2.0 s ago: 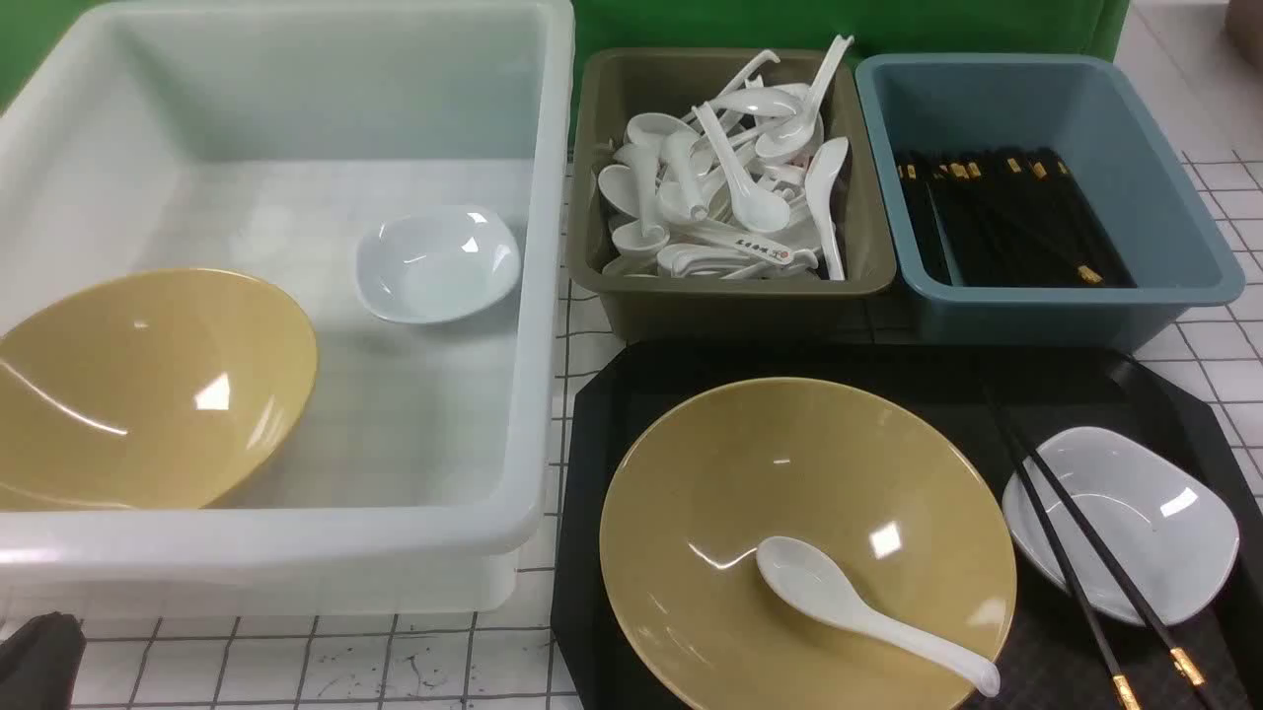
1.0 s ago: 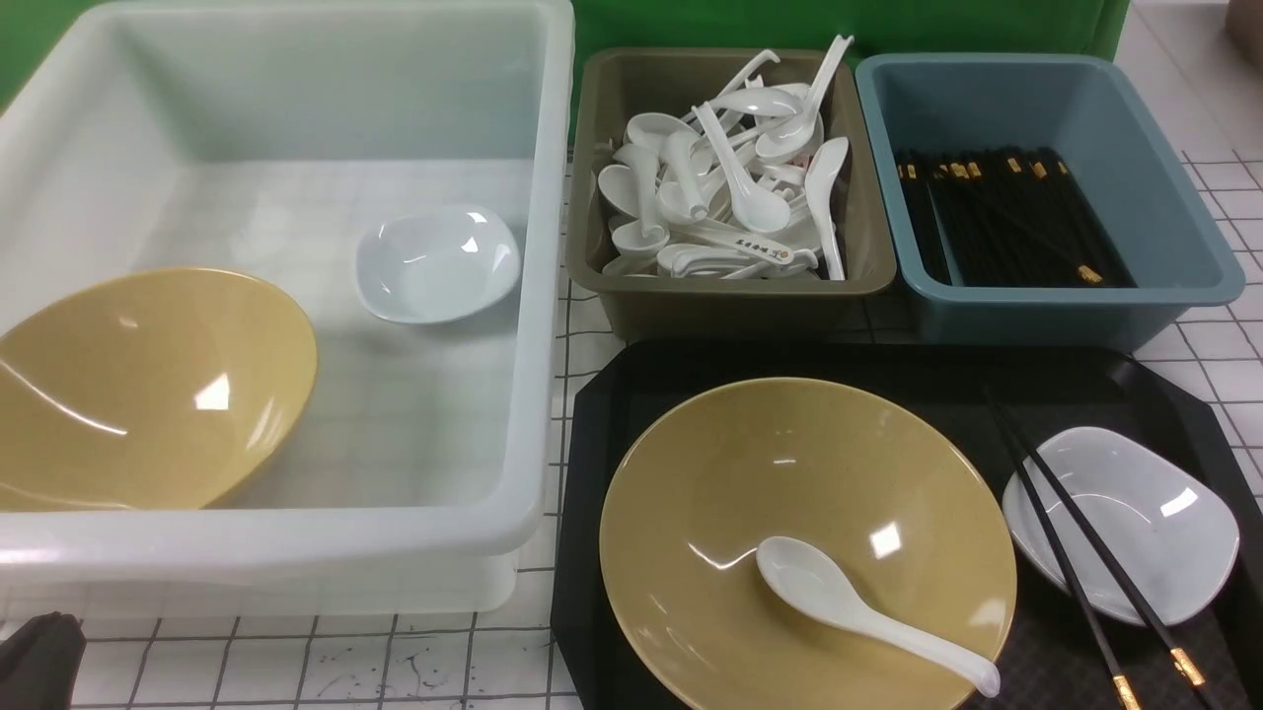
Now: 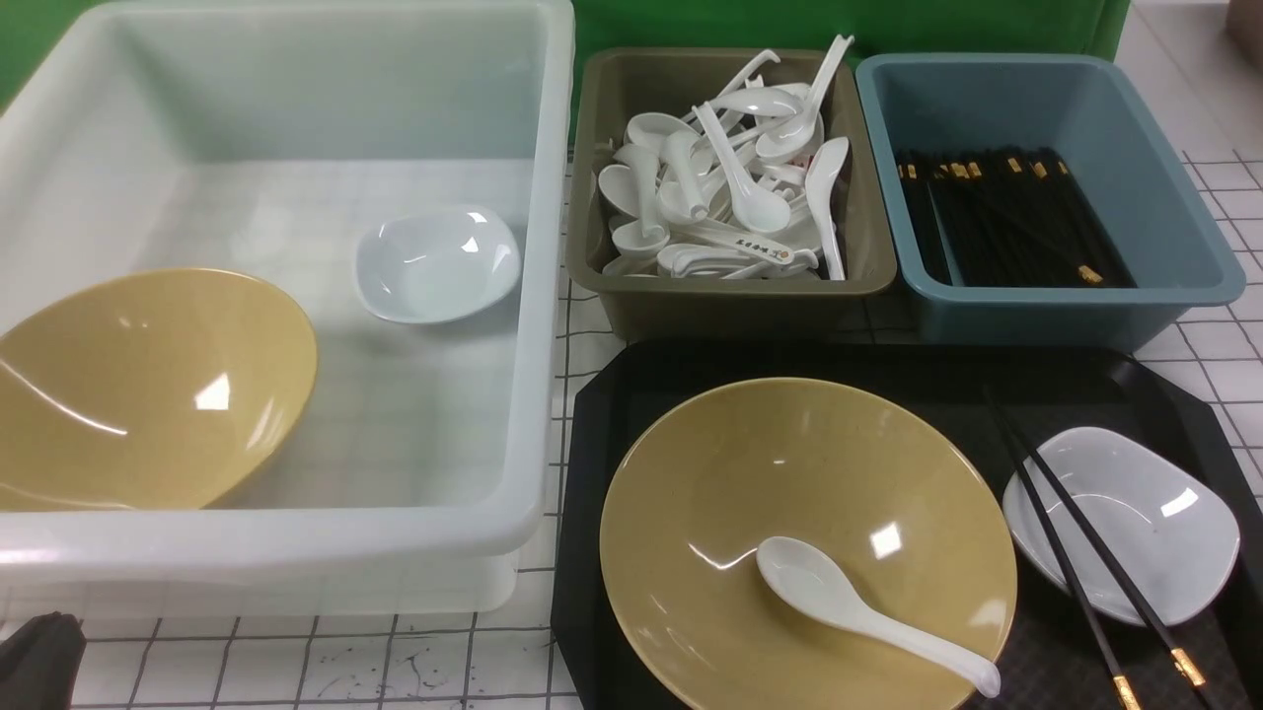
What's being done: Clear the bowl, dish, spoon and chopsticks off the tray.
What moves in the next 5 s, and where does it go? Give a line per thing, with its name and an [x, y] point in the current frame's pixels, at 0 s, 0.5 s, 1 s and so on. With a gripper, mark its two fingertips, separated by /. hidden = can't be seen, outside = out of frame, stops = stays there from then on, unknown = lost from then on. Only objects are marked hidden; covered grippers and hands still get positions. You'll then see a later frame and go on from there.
pair of black chopsticks: [1083, 556] [1083, 556] [1083, 556] [1083, 556] [1083, 556] [1083, 556] [1083, 556] [1095, 492] [1114, 386] [1133, 279] [1102, 207]
robot's left gripper: [61, 641]/[61, 641] [66, 636]/[67, 636] [97, 566]/[97, 566] [80, 517]/[80, 517] [44, 507]/[45, 507] [364, 484]/[365, 484] [514, 522]/[514, 522] [516, 499]/[516, 499] [525, 486]/[525, 486] [629, 395]/[629, 395] [782, 16]/[782, 16]
robot's right gripper: outside outside outside outside outside [1157, 589]/[1198, 567] [1059, 535]/[1142, 504] [1039, 538]/[1119, 512] [1074, 557]/[1104, 547] [1120, 405]/[1146, 395] [1087, 63]/[1113, 60]

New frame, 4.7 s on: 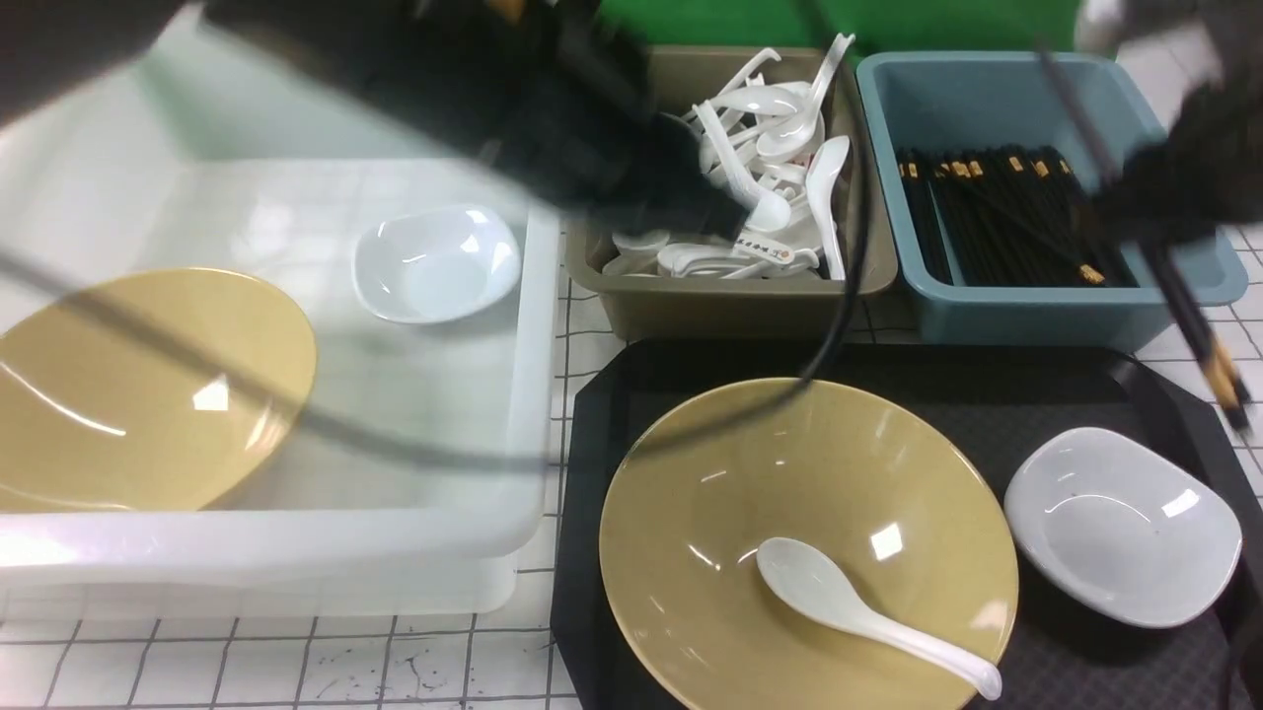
pair of black chopsticks: [1141, 237] [1076, 188] [1021, 194] [1002, 221] stops
white soup spoon: [862, 611] [862, 611] [862, 611] [862, 611] [862, 611] [847, 495] [821, 329] [791, 276] [762, 223] [744, 191] [744, 191]
large tan bowl: [809, 554] [809, 554] [809, 554] [809, 554] [809, 554] [809, 554] [809, 554] [809, 554] [809, 554] [809, 543] [808, 487]
robot's left gripper: [705, 215]/[705, 215] [783, 19]/[783, 19] [655, 77]/[655, 77] [415, 423]/[416, 423] [438, 510]/[438, 510] [452, 481]/[452, 481] [440, 167]/[440, 167] [528, 225]/[528, 225] [618, 316]/[670, 344] [692, 362]/[762, 412] [700, 454]/[739, 484]
robot's right gripper: [1111, 253]/[1139, 244] [1047, 87]/[1070, 85] [1047, 193]/[1108, 180] [948, 332]/[1009, 297] [874, 642]/[918, 581] [875, 659]/[892, 635] [826, 255]/[848, 238] [750, 147]/[792, 133] [818, 108]/[881, 73] [1106, 402]/[1111, 398] [1165, 445]/[1170, 440]

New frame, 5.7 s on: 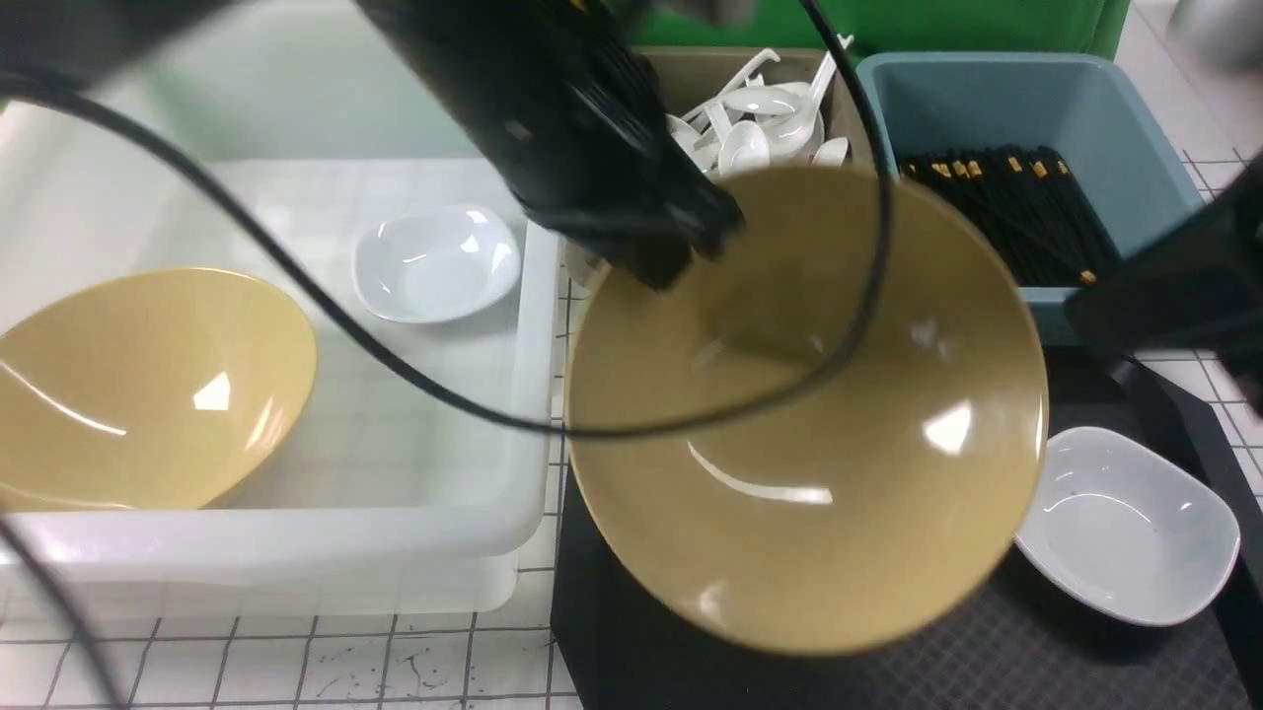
large tan bowl: [807, 408] [256, 255] [140, 305] [135, 370] [138, 383] stops
small white dish: [1121, 527] [1121, 527] [1121, 527] [1121, 527] [1121, 527] [1121, 527] [1121, 527] [1092, 491] [949, 314] [724, 165] [307, 149]
robot's left gripper: [661, 264]/[664, 266] outside outside outside/[5, 381] outside/[19, 113] [612, 280]/[694, 305] [950, 499]/[1032, 541] [1006, 515]/[1075, 550] [998, 463]/[1001, 465] [637, 55]/[639, 56] [220, 144]/[223, 143]
robot's right gripper: [1084, 330]/[1089, 324] [1066, 207]/[1072, 199] [991, 238]/[997, 231] [968, 237]/[973, 230] [951, 250]/[956, 243] [1100, 301]/[1107, 294] outside outside outside [1074, 271]/[1080, 264] [775, 341]/[781, 333]

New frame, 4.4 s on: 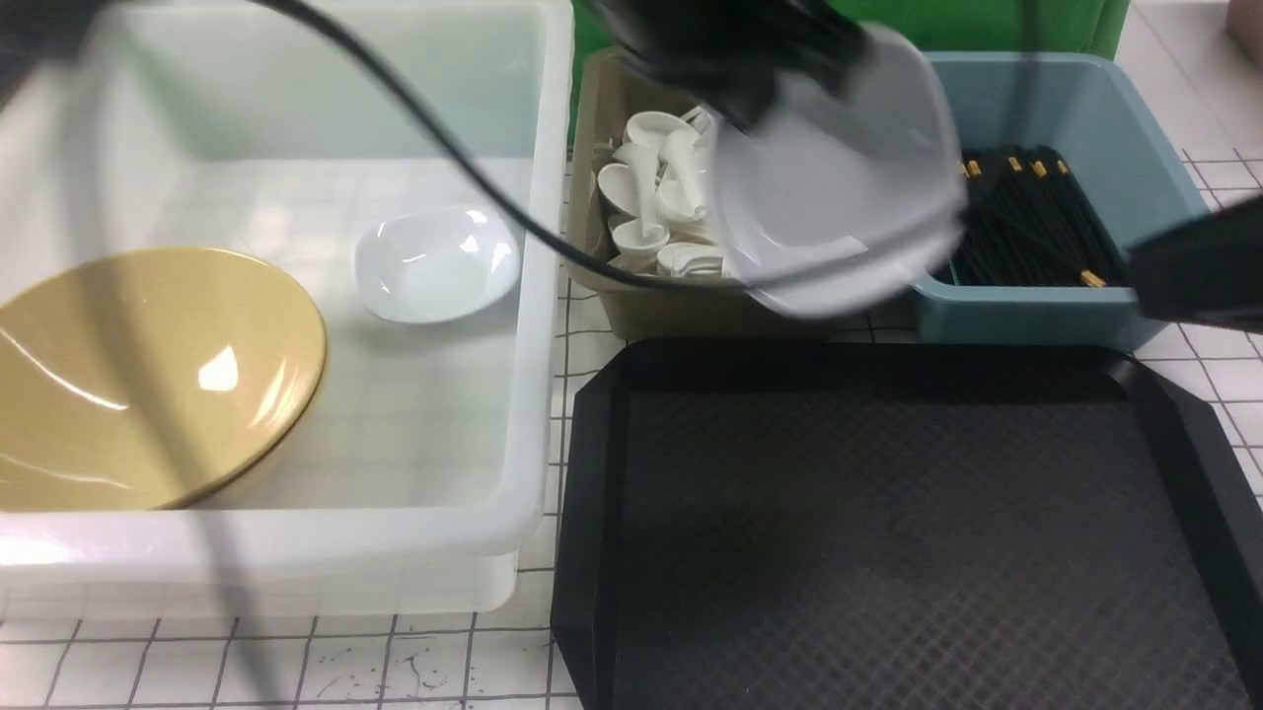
small white dish: [835, 172] [282, 140] [405, 187] [442, 237] [440, 258] stops
robot's left gripper: [742, 102]/[745, 104] [186, 117]/[189, 117] [341, 182]/[343, 181] [374, 224]/[386, 222] [293, 160]/[353, 159] [244, 203]/[246, 204] [123, 527]/[123, 527] [47, 599]/[48, 599] stops
robot's right gripper: [1138, 285]/[1145, 277] [849, 311]/[854, 304] [730, 384]/[735, 376] [764, 365]/[769, 356] [867, 369]/[872, 361] [970, 294]/[977, 285] [1177, 285]/[1185, 273] outside outside outside outside

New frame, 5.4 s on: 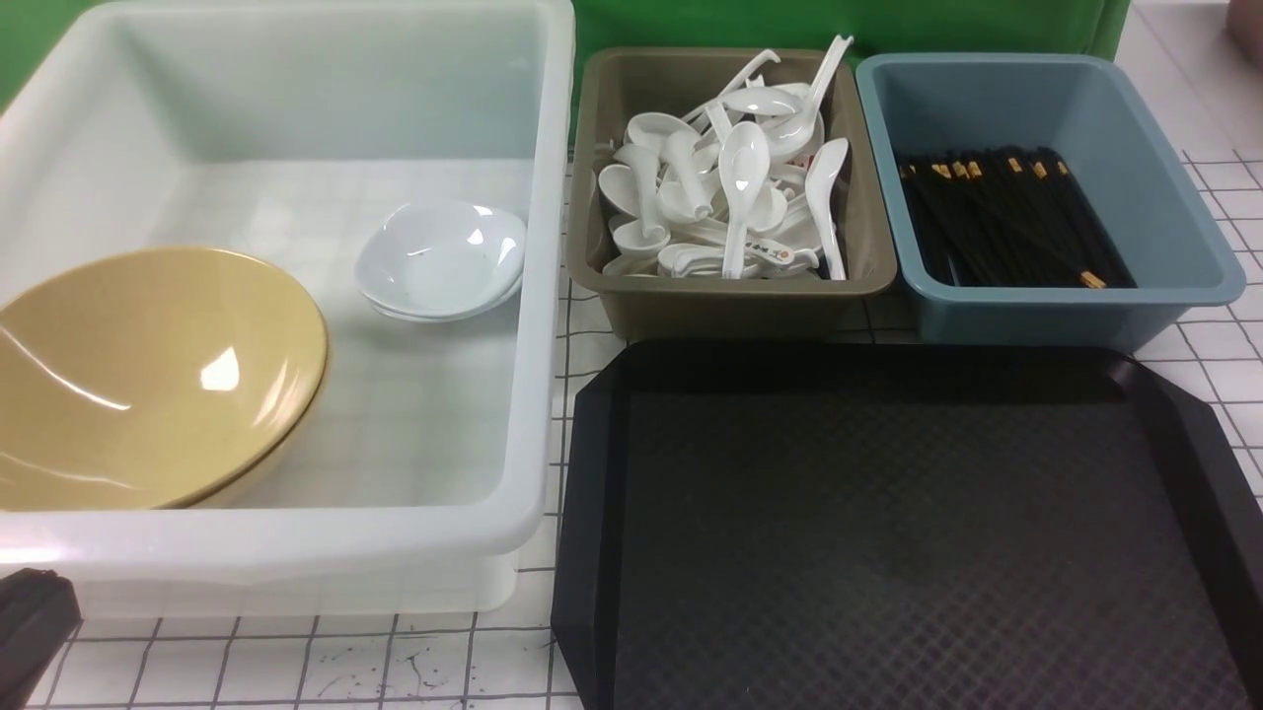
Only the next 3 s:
robot's left gripper: [49, 600]/[49, 600] [49, 600]/[49, 600] [49, 600]/[49, 600] [53, 567]/[53, 567] [17, 616]/[17, 616] [41, 639]/[41, 639] [41, 639]/[41, 639]

